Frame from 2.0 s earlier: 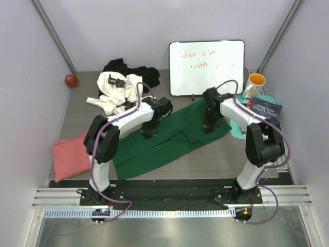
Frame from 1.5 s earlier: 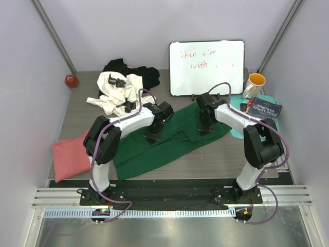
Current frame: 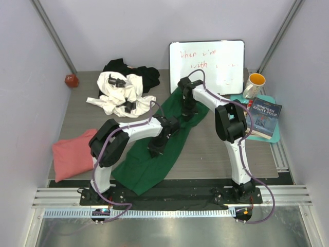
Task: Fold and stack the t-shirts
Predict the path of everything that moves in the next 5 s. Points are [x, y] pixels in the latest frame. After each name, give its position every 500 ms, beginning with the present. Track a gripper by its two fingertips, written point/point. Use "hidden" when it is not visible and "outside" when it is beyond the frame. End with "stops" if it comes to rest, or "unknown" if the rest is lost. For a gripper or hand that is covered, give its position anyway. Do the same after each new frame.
robot's left gripper: [153, 157]/[153, 157] [153, 157]/[153, 157] [155, 156]/[155, 156] [156, 155]/[156, 155] [154, 153]/[156, 154] [143, 132]/[150, 133] [127, 144]/[137, 144] [128, 152]/[137, 152] [129, 155]/[139, 155] stops
robot's right gripper: [187, 121]/[187, 121] [183, 118]/[183, 118] [193, 121]/[193, 121] [197, 121]/[197, 121] [197, 120]/[198, 120] [193, 103]/[196, 104] [181, 152]/[185, 153] [176, 168]/[182, 170] [166, 179]/[172, 179] [164, 179]/[170, 179] [160, 181]/[167, 182]

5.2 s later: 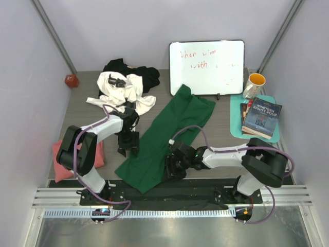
robot's left gripper: [127, 156]/[136, 155] [126, 153]/[136, 151] [127, 154]/[136, 151] [129, 155]/[138, 151] [129, 156]/[138, 153] [133, 158]/[134, 158] [133, 158]/[134, 158] [134, 157]/[137, 156] [131, 156]/[134, 155] stops
robot's right gripper: [163, 180]/[170, 180] [172, 170]/[179, 172] [171, 171]/[176, 176] [166, 171]/[171, 176] [159, 170]/[164, 175] [159, 174]/[159, 174] [162, 167]/[162, 167] [165, 167]/[167, 170] [158, 170]/[162, 173] [151, 170]/[155, 174] [148, 171]/[149, 172]

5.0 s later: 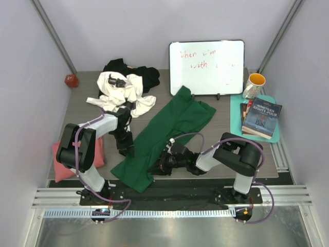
robot's left gripper: [129, 157]/[133, 156] [130, 157]/[134, 156] [130, 157]/[134, 156] [130, 157]/[134, 156] [130, 157]/[134, 156] [131, 158]/[135, 157] [132, 158]/[133, 158] [133, 153]/[133, 153] [137, 142]/[137, 142] [138, 141]/[138, 141] [133, 142]/[136, 142]
robot's right gripper: [148, 171]/[149, 172] [145, 170]/[150, 174] [150, 177]/[156, 181] [150, 179]/[157, 183] [148, 176]/[155, 179] [146, 176]/[153, 179] [144, 177]/[144, 177] [151, 172]/[151, 173] [159, 169]/[159, 169] [159, 166]/[159, 166] [146, 170]/[147, 172]

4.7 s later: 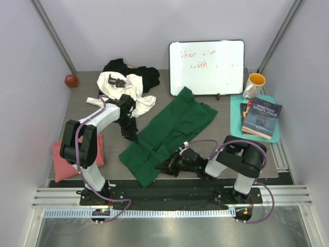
green t-shirt: [167, 136] [164, 137] [163, 138] [163, 138] [163, 138] [161, 139] [158, 142] [155, 146] [159, 143] [164, 140] [170, 139]
robot's left gripper: [137, 142]/[137, 142] [130, 144]/[134, 143] [120, 136]/[126, 135] [136, 127]/[141, 127] [147, 139]/[147, 139] [146, 143]/[146, 143] [144, 151]/[144, 151] [143, 152]/[143, 152] [146, 149]/[146, 149] [153, 148]/[153, 148] [162, 151]/[162, 151]
robot's right gripper: [156, 168]/[156, 168] [145, 171]/[147, 174] [161, 152]/[165, 155] [183, 118]/[187, 120] [196, 118]/[198, 118] [196, 123]/[196, 123] [183, 117]/[183, 117] [171, 110]/[171, 110] [176, 107]/[176, 107] [183, 103]/[183, 103] [184, 102]/[186, 102]

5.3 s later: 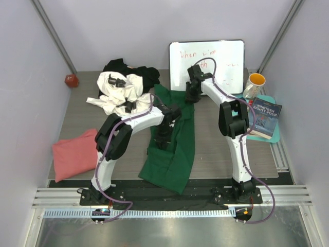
robot's left gripper: [163, 149]/[165, 150] [151, 130]/[156, 130] [138, 152]/[146, 151] [139, 162]/[147, 160] [141, 163]/[149, 162] [139, 161]/[147, 160] [139, 165]/[147, 164] [145, 172]/[146, 172] [145, 178]/[145, 178] [147, 178]/[148, 178] [148, 181]/[148, 181]
robot's right gripper: [187, 103]/[190, 103] [193, 101]/[198, 102] [184, 146]/[190, 147] [183, 166]/[190, 168] [187, 179]/[195, 181] [184, 180]/[192, 183] [182, 181]/[190, 184] [183, 183]/[184, 184] [184, 181]/[184, 181] [189, 183]/[189, 183] [188, 184]/[192, 184]

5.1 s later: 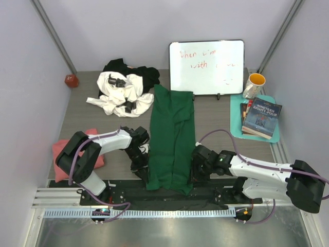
green t-shirt: [172, 140] [172, 140] [173, 137] [173, 127] [172, 124] [173, 121] stops
robot's left gripper: [148, 182]/[148, 182] [149, 181]/[149, 181] [154, 172]/[154, 172] [152, 147]/[152, 147] [155, 136]/[155, 136] [155, 128]/[156, 128] [155, 123]/[155, 122] [154, 121]/[156, 120] [151, 113]/[153, 111] [149, 119]/[155, 115] [152, 120]/[158, 116]
robot's right gripper: [188, 183]/[192, 184] [185, 183]/[188, 183] [184, 177]/[184, 177] [191, 158]/[191, 158] [190, 142]/[190, 142] [190, 126]/[190, 126] [187, 121]/[187, 121] [187, 120]/[190, 121] [190, 112]/[193, 114] [185, 115]/[191, 119] [180, 121]/[186, 124]

